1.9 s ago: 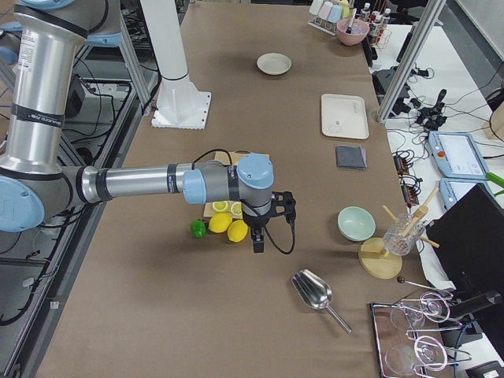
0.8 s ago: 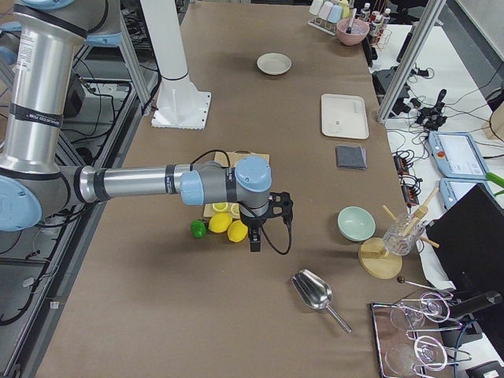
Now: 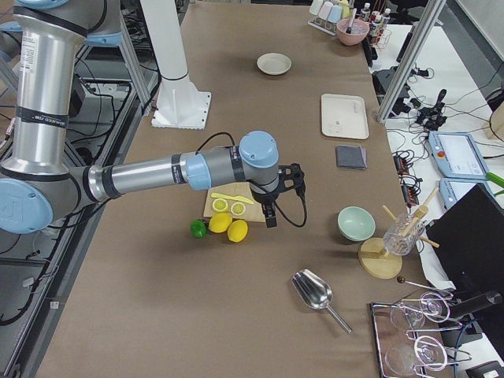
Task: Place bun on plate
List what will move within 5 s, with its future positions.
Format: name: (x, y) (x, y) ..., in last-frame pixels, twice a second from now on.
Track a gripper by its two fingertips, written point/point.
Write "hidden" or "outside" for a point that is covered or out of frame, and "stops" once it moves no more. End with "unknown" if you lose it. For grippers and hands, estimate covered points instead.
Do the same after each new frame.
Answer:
round cream plate: (274, 64) (274, 64) (274, 64) (274, 64) (274, 64) (274, 64) (275, 64) (277, 65) (276, 75) (275, 88) (272, 96)
robot's left gripper: outside outside/(292, 0) (291, 18)/(288, 23) (284, 39)/(282, 43) (280, 53)/(278, 56) (277, 56)/(276, 57) (274, 55)/(274, 55) (277, 56)/(277, 56) (282, 64)/(282, 64) (278, 76)/(278, 76) (267, 93)/(267, 93)
robot's right gripper: (266, 197)/(271, 223) (270, 202)/(274, 228) (272, 187)/(271, 210) (272, 180)/(270, 202) stops

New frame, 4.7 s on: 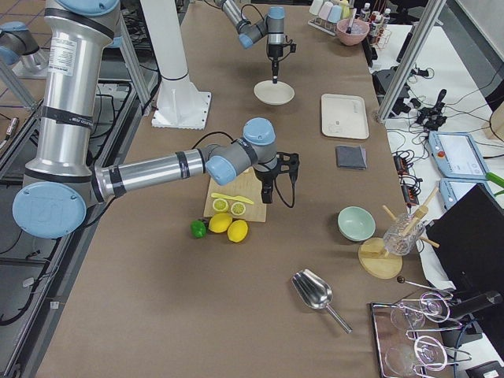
round cream plate: (274, 92) (271, 98) (267, 105) (265, 109) stops
small pale bun: hidden hidden hidden (241, 167) (241, 167) (241, 167) (241, 167) (241, 167) (241, 166) (243, 164) (246, 157)
robot's left gripper: (274, 83)/(274, 84) (266, 96)/(266, 96) (266, 97)/(266, 98) (278, 80)/(278, 84) (294, 46)/(293, 52) (302, 6)/(297, 14) outside stops
robot's right gripper: (272, 180)/(270, 201) (272, 180)/(270, 201) (272, 179)/(270, 201) (275, 172)/(272, 193) (269, 158)/(265, 178) (258, 151)/(252, 169) (245, 150)/(240, 166) (240, 153)/(238, 169) (241, 157)/(240, 172) (242, 161)/(241, 167) (245, 157)/(245, 160)

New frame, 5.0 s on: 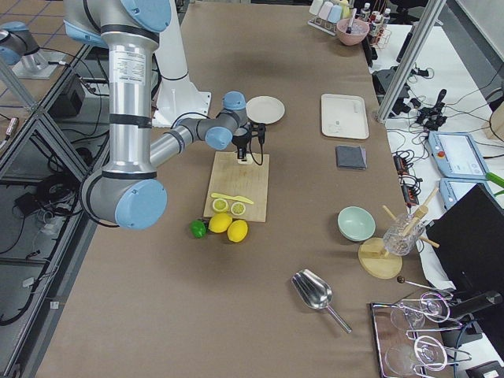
small pale bun: (245, 159) (255, 135) (266, 111) (265, 105) stops
robot's right gripper: (245, 158)/(244, 161) (253, 138)/(253, 141) (266, 111)/(266, 114) (264, 100)/(262, 106) (264, 94)/(261, 106) (278, 95)/(275, 108) (295, 107)/(294, 122) (311, 139)/(314, 156) (317, 161)/(324, 181) (303, 193)/(308, 218) (281, 219)/(283, 246)

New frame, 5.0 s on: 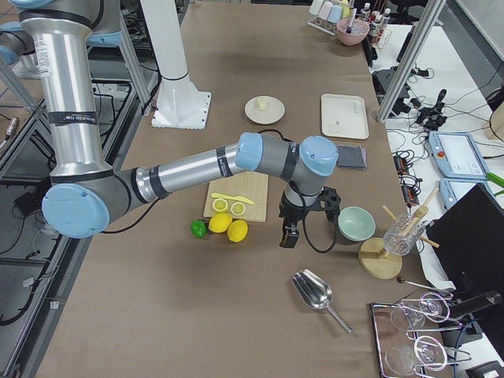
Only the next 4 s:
robot's right gripper: (282, 218)/(283, 245) (281, 228)/(284, 256) (273, 243)/(277, 271) (271, 247)/(275, 275) (271, 246)/(275, 275) (271, 246)/(275, 274) (271, 246)/(275, 274) (270, 247)/(273, 275) (268, 248)/(271, 277)

